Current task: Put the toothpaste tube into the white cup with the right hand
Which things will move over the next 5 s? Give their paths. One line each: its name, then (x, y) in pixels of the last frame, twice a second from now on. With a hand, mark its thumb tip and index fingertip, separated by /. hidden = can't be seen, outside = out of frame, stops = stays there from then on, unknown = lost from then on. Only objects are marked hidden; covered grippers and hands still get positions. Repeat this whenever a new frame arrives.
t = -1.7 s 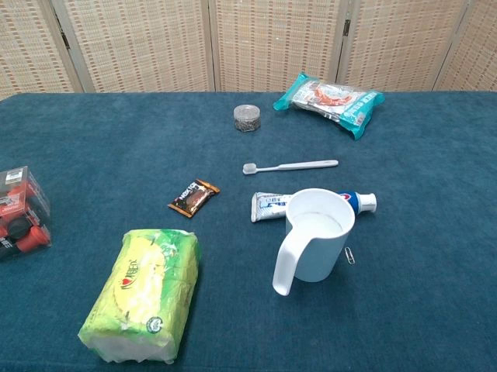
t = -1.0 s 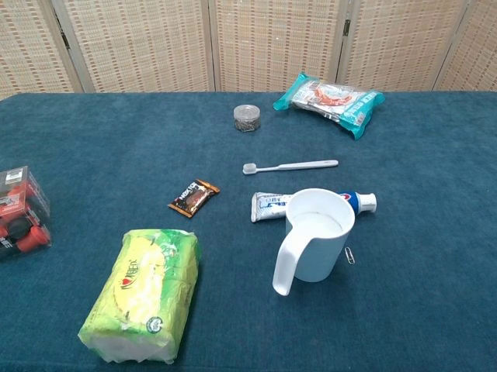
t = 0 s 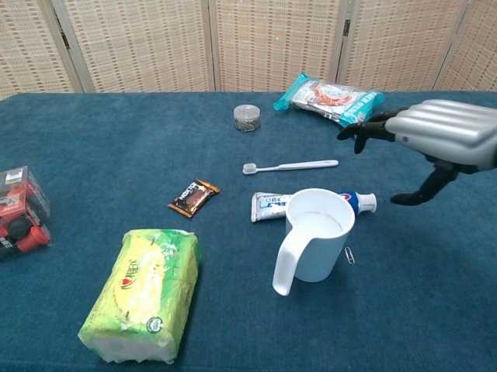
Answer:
blue and white toothpaste tube: (314, 205) (314, 205) (317, 203) (335, 193) (349, 195) (349, 195) (347, 193) (353, 180) (351, 135) (308, 94) (289, 118)
right robot hand: (391, 200)/(338, 138) (366, 212)/(322, 168) (349, 217)/(316, 189) (362, 201)/(336, 172) (368, 210)/(324, 162) (350, 213)/(314, 185) (345, 209)/(313, 186) (343, 187)/(322, 168) (340, 129)/(328, 101) (308, 85)/(300, 32) (292, 109)/(286, 56)

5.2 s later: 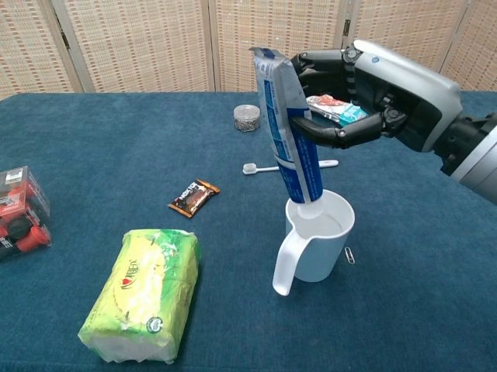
blue and white toothpaste tube: (289, 131) (301, 167) (309, 192) (325, 200) (334, 201) (332, 200) (339, 202) stops
white toothbrush: (290, 167) (290, 167) (290, 167) (290, 167) (290, 167) (290, 167) (290, 167) (290, 167) (290, 167) (294, 170) (299, 172)
right robot hand: (292, 122)/(286, 71) (303, 159)/(295, 113) (317, 179)/(295, 116) (349, 130)/(319, 59) (364, 86)/(339, 37) (329, 119)/(311, 101) (298, 157)/(283, 146) (298, 165)/(284, 155) (294, 172)/(282, 162) (294, 176)/(288, 167) (296, 177)/(292, 169)

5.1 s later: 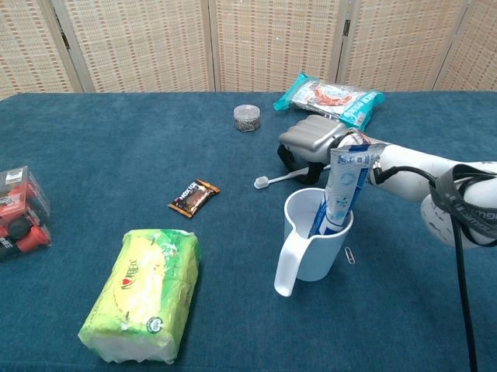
white toothbrush: (300, 173) (301, 172) (297, 139) (298, 106) (310, 98) (315, 117) (315, 144) (304, 209) (310, 239) stops
right robot hand: (297, 177)/(293, 170) (298, 177)/(294, 170) (293, 143)/(289, 133) (298, 117)/(293, 103) (312, 113)/(303, 97) (317, 130)/(307, 113) (321, 142)/(308, 126) (334, 142)/(305, 128) (366, 120)/(334, 103) (433, 114)/(401, 95) outside

